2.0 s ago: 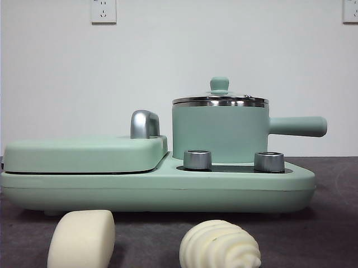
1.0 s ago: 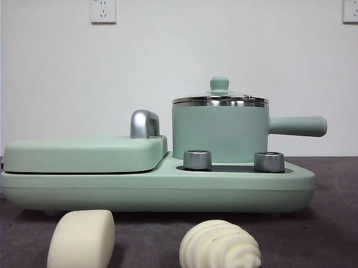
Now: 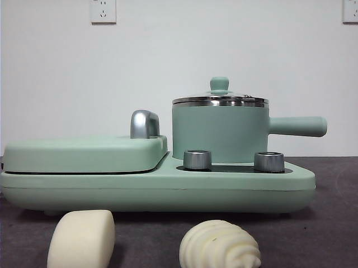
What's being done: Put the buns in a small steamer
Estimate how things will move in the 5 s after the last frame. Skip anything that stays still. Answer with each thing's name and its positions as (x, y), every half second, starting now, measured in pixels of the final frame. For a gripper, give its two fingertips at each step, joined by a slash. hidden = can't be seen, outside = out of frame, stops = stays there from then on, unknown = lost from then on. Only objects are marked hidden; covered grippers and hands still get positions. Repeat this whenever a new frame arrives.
glass lid with green knob: (220, 95) (220, 95) (220, 95) (220, 95) (220, 95) (220, 95) (220, 95) (220, 95) (220, 95) (219, 91) (204, 70)
left gripper: outside (35, 6)/(33, 11) (71, 25)/(62, 33) (100, 15)/(87, 27) (162, 19)/(147, 31) (212, 40)/(191, 52) (233, 64)/(211, 72) (233, 84)/(210, 89) (232, 84)/(213, 88) (229, 80)/(218, 83) (213, 54)/(203, 59)
right gripper: outside outside (318, 9)/(330, 11) (317, 14)/(334, 15) (317, 13)/(335, 16) stops

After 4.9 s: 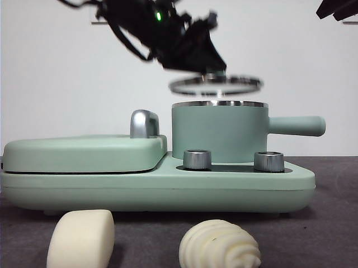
glass lid with green knob: (216, 82) (173, 40) (114, 27) (76, 28) (69, 27) stops
smooth white bun: (82, 243) (82, 243) (82, 243) (82, 243) (82, 243) (82, 243) (82, 243) (77, 245) (85, 175) (159, 61) (206, 41)
left gripper: (225, 68)/(215, 71) (182, 21)/(172, 27) (125, 6)/(116, 13) (89, 8)/(80, 16) (83, 8)/(74, 16) stops
right gripper: (318, 16)/(336, 19) (314, 12)/(331, 17) (280, 9)/(295, 18) (204, 43)/(220, 54) (123, 124)/(154, 121) (82, 222)/(120, 203) (64, 262)/(103, 240) (61, 260)/(95, 242) (73, 171)/(113, 166) (148, 49)/(184, 58) (198, 30)/(225, 42)

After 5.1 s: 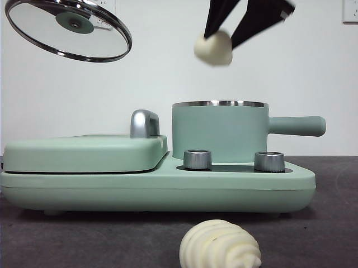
smooth white bun: (213, 48) (210, 99) hidden hidden hidden hidden hidden hidden hidden hidden hidden
swirled white bun: (220, 249) (220, 249) (220, 249) (220, 249) (220, 249) (220, 249) (220, 249) (220, 249) (222, 246) (235, 169) (252, 39)
right gripper: (206, 37)/(231, 48) (202, 92)/(225, 97) (199, 115)/(220, 120) (200, 73)/(226, 80) (224, 5)/(248, 19) (223, 43)/(253, 61) (201, 146)/(229, 143) (195, 228)/(222, 212) (206, 256)/(229, 238) (225, 172)/(250, 162) (240, 34)/(272, 33)

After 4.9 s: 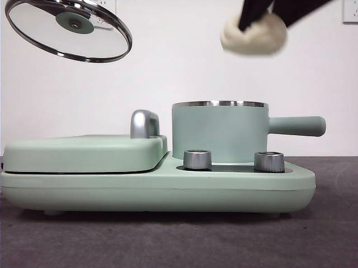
glass lid with green knob: (69, 28) (69, 28) (69, 28) (67, 29) (65, 31) (64, 32) (66, 32) (100, 27) (164, 40) (208, 64) (220, 85)
swirled white bun: (254, 34) (243, 58) (232, 107) hidden hidden hidden hidden hidden hidden hidden hidden
left gripper: (83, 8)/(74, 16) (83, 8)/(74, 16) (83, 8)/(74, 16) (82, 10)/(72, 18) (80, 12)/(71, 20) (79, 13)/(70, 21) (81, 13)/(71, 21) (112, 8)/(103, 15) (172, 21)/(162, 28) (217, 47)/(206, 53) (230, 71)/(219, 75)
right gripper: (242, 29)/(277, 28) (233, 55)/(255, 54) (223, 105)/(241, 101) (214, 55)/(237, 58) (208, 25)/(235, 32) outside (305, 0)/(335, 9) outside outside outside outside

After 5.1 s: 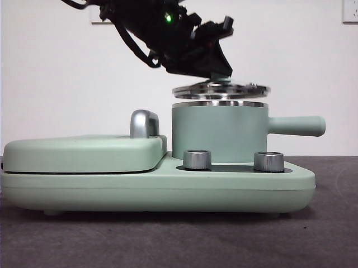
glass lid with green knob: (221, 87) (223, 88) (219, 90) (219, 92) (219, 94) stops
left gripper: (231, 74)/(220, 78) (233, 75)/(222, 79) (228, 77)/(218, 80) (229, 79)/(218, 83) (230, 84)/(219, 87) (231, 86)/(220, 88) (231, 86)/(217, 89) (229, 84)/(200, 92) (173, 33)/(143, 52) (85, 47)/(54, 68) (41, 57)/(12, 74)
right gripper: outside outside outside outside outside outside outside outside outside (291, 13)/(319, 34) (258, 43)/(282, 59)

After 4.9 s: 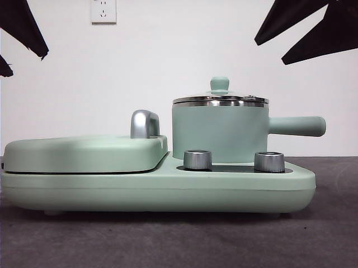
left gripper: (46, 55)/(12, 74) (21, 65)/(11, 73) (14, 63)/(10, 69) outside outside outside outside outside outside outside outside
right gripper: (256, 42)/(284, 61) (266, 43)/(274, 50) (265, 37)/(269, 42) (265, 36)/(268, 40) (264, 36)/(268, 40) (264, 34)/(267, 39) (272, 32)/(276, 36) (277, 31)/(281, 35) outside outside outside

